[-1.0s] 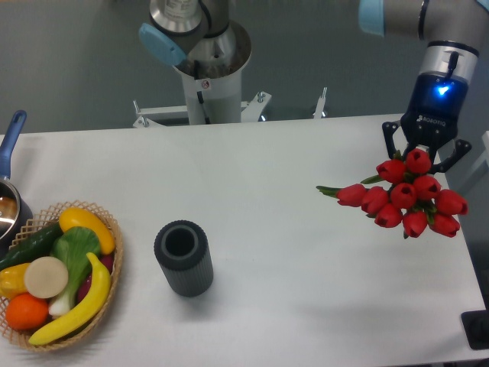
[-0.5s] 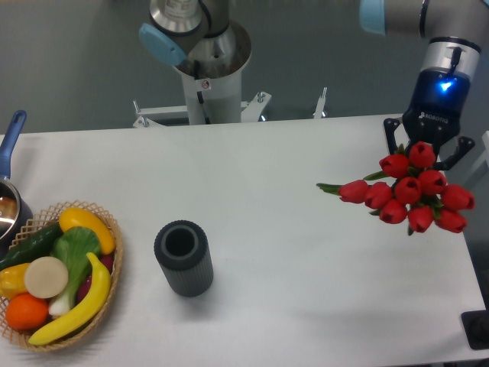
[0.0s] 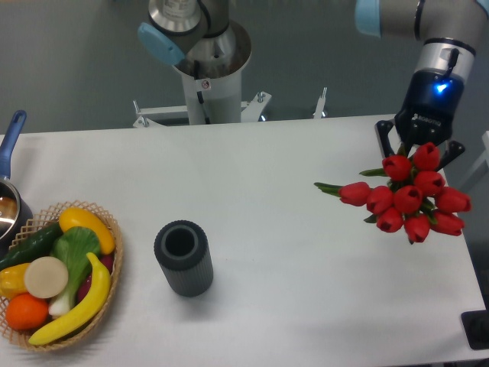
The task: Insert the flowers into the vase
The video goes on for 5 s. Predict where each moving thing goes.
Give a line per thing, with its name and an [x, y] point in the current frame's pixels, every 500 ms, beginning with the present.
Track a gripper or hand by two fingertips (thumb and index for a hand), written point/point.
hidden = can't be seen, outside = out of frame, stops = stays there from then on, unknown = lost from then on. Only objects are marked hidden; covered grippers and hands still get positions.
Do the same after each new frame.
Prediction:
red tulip bouquet: [407, 194] [356, 209] [267, 191] [221, 171] [174, 151] [151, 153] [150, 169] [152, 187] [155, 205] [154, 222] [155, 229]
gripper: [402, 191]/[399, 190] [362, 210]/[359, 209] [277, 214]/[275, 212] [209, 210]/[207, 207] [193, 187]/[190, 184] [167, 185]/[165, 182] [167, 197]/[165, 193] [167, 212]/[164, 208] [169, 223]/[166, 219] [167, 235]/[165, 231] [168, 240]/[165, 235]

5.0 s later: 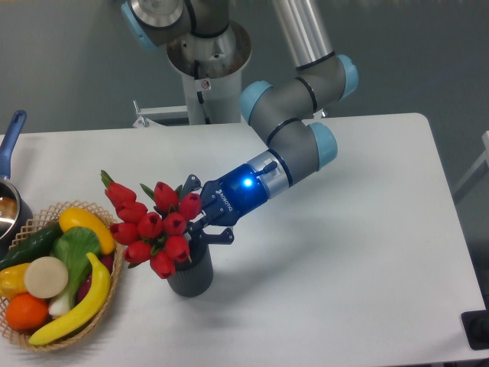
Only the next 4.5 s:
red tulip bouquet: [155, 229] [156, 230] [158, 228] [164, 221] [163, 231] [161, 241] [160, 240] [160, 240] [152, 231] [142, 221]
dark gray ribbed vase: [184, 258] [184, 258] [184, 258] [184, 258] [184, 258] [184, 258] [184, 258] [184, 258] [178, 250] [170, 241]
human hand: outside outside outside outside outside outside outside [173, 310]/[225, 282] [167, 294]/[214, 270] [160, 274]/[202, 255]
gripper: [168, 240]/[165, 235] [169, 241]/[166, 236] [170, 240]/[166, 233] [180, 245]/[169, 228] [188, 248]/[172, 225] [202, 254]/[175, 217] [244, 239]/[211, 205] [357, 216]/[313, 195] [458, 159]/[407, 151] [468, 115]/[420, 106]

